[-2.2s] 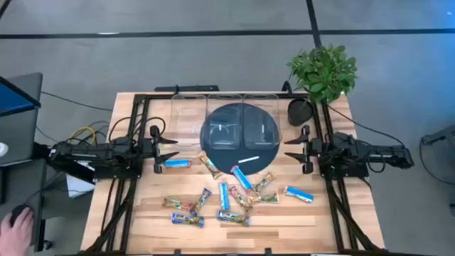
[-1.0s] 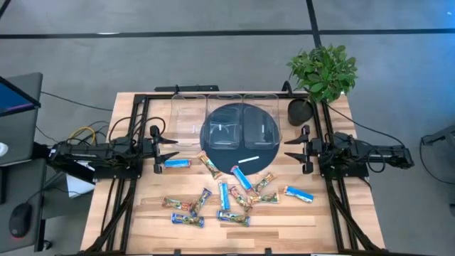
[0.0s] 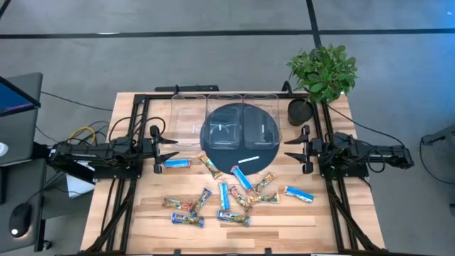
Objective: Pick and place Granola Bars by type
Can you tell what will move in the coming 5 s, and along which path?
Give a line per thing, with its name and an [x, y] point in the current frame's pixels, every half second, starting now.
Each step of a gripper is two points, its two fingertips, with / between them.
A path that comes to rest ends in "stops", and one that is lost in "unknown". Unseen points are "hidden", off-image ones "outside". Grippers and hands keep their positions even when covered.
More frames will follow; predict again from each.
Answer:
robot's left gripper: [179, 142]/[180, 152] [178, 142]/[179, 151] [179, 146]/[179, 155] [177, 139]/[178, 147] [178, 145]/[177, 154] [177, 161]/[174, 171] [181, 163]/[178, 173] [182, 165]/[180, 174] [183, 163]/[180, 173] [183, 162]/[181, 172] [183, 160]/[181, 169]
robot's right gripper: [284, 153]/[284, 144] [284, 152]/[284, 144] [284, 148]/[284, 141] [290, 151]/[288, 142] [274, 161]/[272, 152] [268, 181]/[267, 175] [290, 194]/[291, 188] [295, 201]/[298, 190] [301, 200]/[306, 191] [301, 200]/[304, 194] [296, 197]/[297, 192]

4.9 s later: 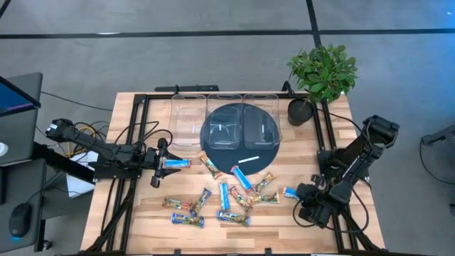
orange granola bar with blue back: [297, 195] [282, 190] [264, 146] [258, 116] [261, 113] [261, 113] [261, 112] [258, 116] [252, 127] stops
robot's right gripper: [299, 199]/[300, 193] [283, 192]/[284, 187] [266, 149]/[269, 145] [259, 124]/[263, 121] [263, 118]/[267, 116] [262, 119]/[266, 117] [263, 120]/[266, 117] [262, 117]/[266, 115] [259, 120]/[267, 115] [247, 137]/[251, 128] [247, 159]/[247, 151]

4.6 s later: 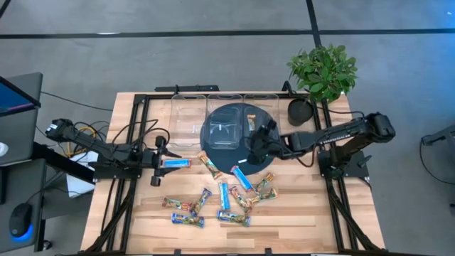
red granola bar: [178, 205] [178, 205] [178, 205] [178, 205] [178, 205] [178, 205] [176, 204] [172, 203] stops
robot's left gripper: [182, 157]/[181, 168] [184, 157]/[184, 167] [193, 168]/[192, 178] [206, 191]/[206, 200] [206, 192]/[207, 201] [205, 192]/[208, 201] [200, 196]/[203, 204] [198, 195]/[199, 202] [200, 192]/[201, 197] [204, 174]/[204, 179] [196, 135]/[196, 139]
robot's right gripper: [246, 140]/[250, 132] [247, 165]/[248, 157] [254, 191]/[253, 182] [267, 191]/[268, 182] [276, 205]/[276, 196] [278, 208]/[279, 199] [278, 207]/[278, 198] [276, 202]/[276, 193] stops

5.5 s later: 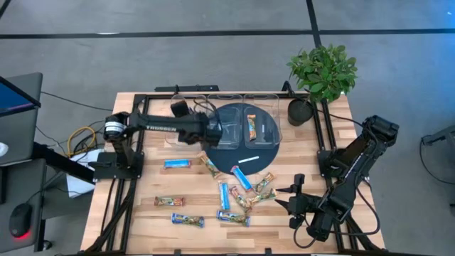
orange and green granola bar: [262, 197] [262, 197] [262, 197] [262, 197] [262, 197] [261, 198] [260, 180] [259, 159] [257, 137] [257, 120] [256, 119]
robot's left gripper: [182, 114]/[183, 118] [186, 113]/[188, 118] [188, 114]/[191, 122] [192, 133]/[194, 141] [191, 157]/[194, 165] [197, 177]/[200, 186] [194, 175]/[197, 183] [194, 173]/[197, 180] [194, 173]/[197, 180] [193, 174]/[197, 181] [191, 176]/[194, 184]
robot's right gripper: [275, 199]/[276, 191] [275, 200]/[276, 191] [269, 197]/[270, 188] [263, 193]/[263, 185] [263, 200]/[262, 192] [261, 202]/[260, 194] [263, 199]/[263, 195] [262, 198]/[262, 195] [255, 137]/[257, 135] [255, 122]/[257, 121] [255, 122]/[257, 120]

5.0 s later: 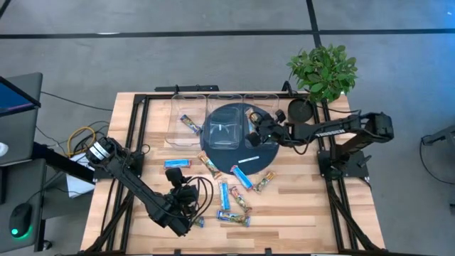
robot's left gripper: [191, 176]/[194, 184] [175, 173]/[178, 180] [174, 186]/[176, 194] [173, 191]/[174, 199] [170, 191]/[171, 199] [168, 196]/[170, 204] [168, 199]/[170, 206] [178, 194]/[179, 200] [200, 184]/[201, 190] [202, 185]/[203, 191] [205, 183]/[205, 187]
robot's right gripper: [255, 122]/[257, 120] [251, 122]/[257, 116] [247, 140]/[251, 130] [249, 160]/[250, 150] [249, 159]/[251, 149] [251, 160]/[253, 150] [251, 165]/[253, 154] stops

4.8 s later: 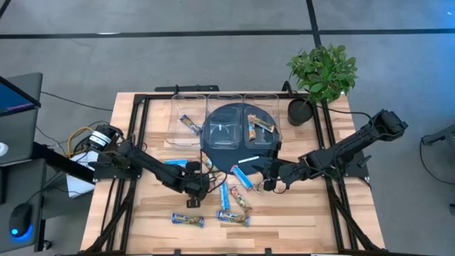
red granola bar: hidden [212, 181] [225, 151] [225, 114] [224, 109] [230, 122] stops
robot's left gripper: [203, 183]/[203, 188] [213, 183]/[212, 187] [223, 147]/[224, 150] [224, 114]/[227, 117] [221, 108]/[224, 112] [222, 115]/[225, 121] [201, 151]/[202, 157] [194, 170]/[196, 176] stops
robot's right gripper: [252, 165]/[254, 155] [252, 165]/[254, 155] [252, 165]/[254, 155] [252, 165]/[254, 155] [252, 165]/[254, 155] [252, 175]/[252, 165] [249, 188]/[249, 178] [263, 188]/[261, 179] stops

